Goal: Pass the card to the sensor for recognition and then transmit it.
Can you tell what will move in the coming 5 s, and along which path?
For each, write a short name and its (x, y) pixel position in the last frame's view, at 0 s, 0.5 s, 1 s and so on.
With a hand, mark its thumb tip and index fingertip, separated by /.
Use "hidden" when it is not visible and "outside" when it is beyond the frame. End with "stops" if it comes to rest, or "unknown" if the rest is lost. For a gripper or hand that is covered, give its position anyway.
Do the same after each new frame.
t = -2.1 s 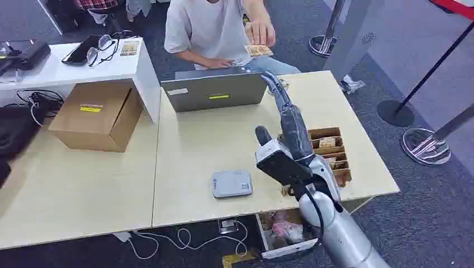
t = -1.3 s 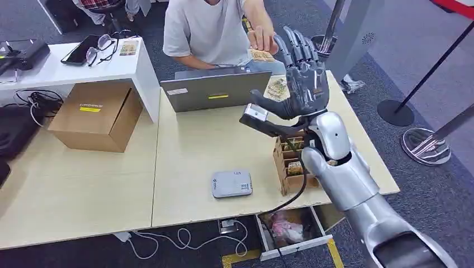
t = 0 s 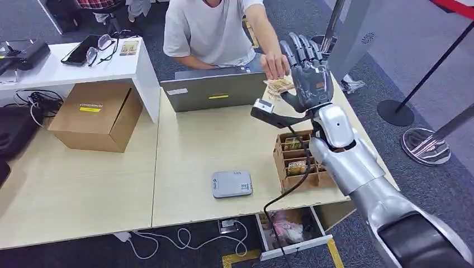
tan printed card: (282, 84) (292, 78) (287, 85) (283, 92) (267, 113) (244, 147) (236, 163) (230, 176) (236, 176) stops
robot hand: (283, 93)/(281, 41) (288, 81)/(286, 68) (286, 88)/(287, 74) (284, 94)/(288, 81) (270, 115)/(276, 101) (249, 145)/(254, 132) (240, 159)/(242, 147) (235, 171)/(233, 159) (242, 176)/(241, 164) (242, 178)/(241, 166) (239, 180)/(238, 168)
human hand on the left: (217, 69)/(218, 73) (217, 69)/(218, 73) (219, 68)/(219, 72) (220, 67)/(221, 72) (221, 66)/(222, 71) (222, 66)/(223, 72) (223, 66)/(224, 71) (224, 66)/(224, 71) (223, 66)/(224, 71) (232, 51)/(236, 57) (244, 33)/(250, 40)
human hand on the right: (266, 73)/(274, 78) (272, 71)/(280, 74) (267, 45)/(269, 46) (262, 18)/(259, 17) (250, 3)/(245, 2) (238, 4)/(232, 7) (236, 7)/(229, 10) (235, 9)/(227, 12) (234, 3)/(224, 3) (254, 5)/(252, 6) (280, 9)/(287, 13)

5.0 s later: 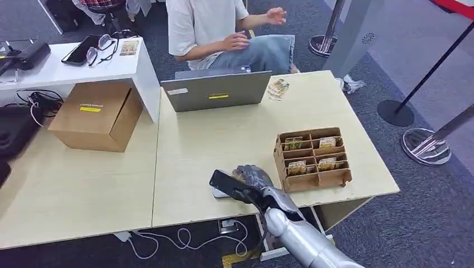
tan printed card: (233, 178) (232, 179) (236, 175) (245, 170) (249, 167) (239, 172) (233, 172) (222, 158) (218, 105) (220, 57) (225, 51)
robot hand: (239, 180)/(238, 168) (238, 181)/(236, 170) (241, 176)/(239, 164) (250, 172)/(249, 160) (254, 170)/(253, 158) (245, 174)/(243, 162) (238, 173)/(238, 161) (225, 158)/(225, 144) (220, 107)/(223, 89) (223, 60)/(224, 41) (227, 54)/(224, 37)
human hand on the left: (244, 33)/(250, 40) (250, 24)/(255, 30) (241, 47)/(246, 50) (242, 52)/(247, 56) (243, 57)/(248, 61) (241, 61)/(247, 63) (237, 64)/(243, 66) (236, 64)/(242, 66) (235, 64)/(241, 66) (233, 64)/(239, 67) (231, 64)/(236, 68)
human hand on the right: (280, 9)/(287, 13) (273, 56)/(273, 63) (276, 58)/(281, 67) (275, 60)/(279, 70) (274, 63)/(278, 72) (275, 65)/(279, 74) (273, 67)/(278, 73) (271, 40)/(276, 47) (274, 20)/(274, 34) (269, 14)/(261, 34) (250, 25)/(239, 40)

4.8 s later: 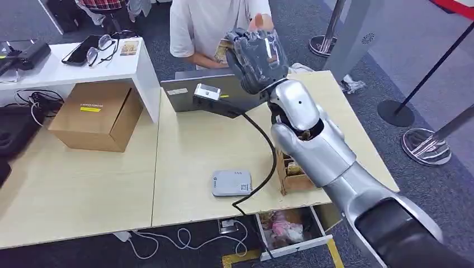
tan printed card: (227, 50) (223, 52) hidden hidden hidden hidden (245, 25) (273, 11) (279, 53) (276, 84) (276, 84)
robot hand: (229, 53)/(227, 36) (224, 56)/(219, 39) (223, 59)/(213, 33) (221, 62)/(207, 26) (220, 65)/(201, 20) (187, 75)/(180, 13) (165, 89)/(167, 17) (186, 121)/(182, 59) (214, 148)/(203, 93) (232, 157)/(218, 104) (244, 160)/(232, 108)
human hand on the left: (232, 64)/(237, 67) (230, 64)/(235, 68) (229, 64)/(235, 68) (229, 64)/(234, 68) (229, 64)/(234, 68) (229, 64)/(234, 68) (229, 63)/(235, 67) (232, 63)/(238, 65) (236, 60)/(243, 63) (242, 59)/(248, 63) (245, 60)/(253, 64)
human hand on the right: (258, 15)/(245, 35) (238, 39)/(230, 49) (239, 40)/(231, 49) (239, 41)/(232, 49) (239, 41)/(233, 49) (243, 36)/(236, 41) (249, 28)/(245, 32) (268, 13)/(273, 16) (275, 51)/(282, 56) (270, 78)/(283, 83) (269, 76)/(286, 82)

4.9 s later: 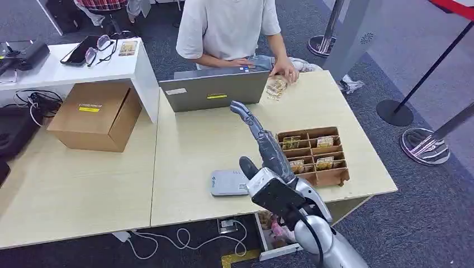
robot hand: (243, 159)/(231, 107) (248, 162)/(237, 110) (248, 161)/(237, 110) (253, 159)/(244, 109) (255, 163)/(251, 113) (253, 169)/(262, 119) (258, 173)/(268, 127) (262, 179)/(276, 135) (276, 185)/(281, 138) (281, 181)/(283, 137) (288, 177)/(286, 135)
human hand on the left: (245, 59)/(253, 63) (245, 61)/(253, 67) (238, 63)/(244, 65) (228, 67)/(233, 70) (222, 69)/(227, 73) (222, 69)/(227, 73) (223, 67)/(227, 72) (235, 64)/(243, 66) stops

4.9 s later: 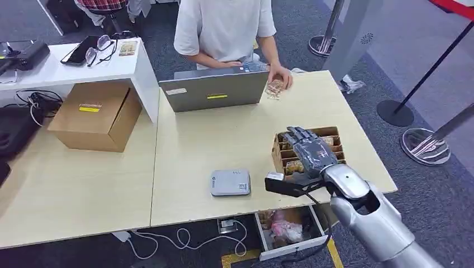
robot hand: (286, 178)/(284, 135) (295, 176)/(290, 134) (303, 177)/(295, 135) (310, 182)/(297, 142) (313, 184)/(296, 146) (310, 183)/(293, 147) (307, 181)/(292, 150) (305, 181)/(292, 154) (302, 180)/(293, 158) (300, 178)/(293, 163) (299, 177)/(293, 166)
human hand on the right: (270, 81)/(284, 88) (269, 82)/(277, 89) (269, 82)/(274, 91) (269, 81)/(275, 92) (269, 83)/(275, 93) (266, 90)/(274, 94) (267, 90)/(274, 94) (268, 90)/(274, 93) (269, 89)/(275, 93) (269, 85)/(276, 91) (282, 72)/(283, 84)

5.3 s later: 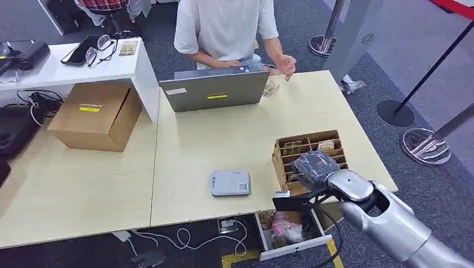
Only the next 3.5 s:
small yellow printed packet: (299, 174) (293, 148) (286, 113) (280, 93) (274, 74) (271, 63) hidden hidden
robot hand: (298, 178)/(293, 167) (298, 149)/(292, 136) (296, 116)/(290, 104) (287, 98)/(282, 84) (278, 79)/(274, 64) (269, 73)/(269, 51) (259, 86)/(268, 48) (249, 99)/(266, 46)
human hand on the left: (233, 61)/(240, 64) (233, 61)/(240, 65) (233, 62)/(239, 65) (230, 60)/(234, 65) (227, 58)/(228, 65) (226, 58)/(224, 66) (227, 60)/(223, 68) (227, 62)/(222, 70)
human hand on the right: (293, 61)/(288, 78) (295, 40)/(302, 62) (307, 50)/(305, 76) (291, 54)/(287, 74) (274, 58)/(268, 71) (265, 60)/(260, 69) (270, 58)/(267, 69) (274, 57)/(275, 68)

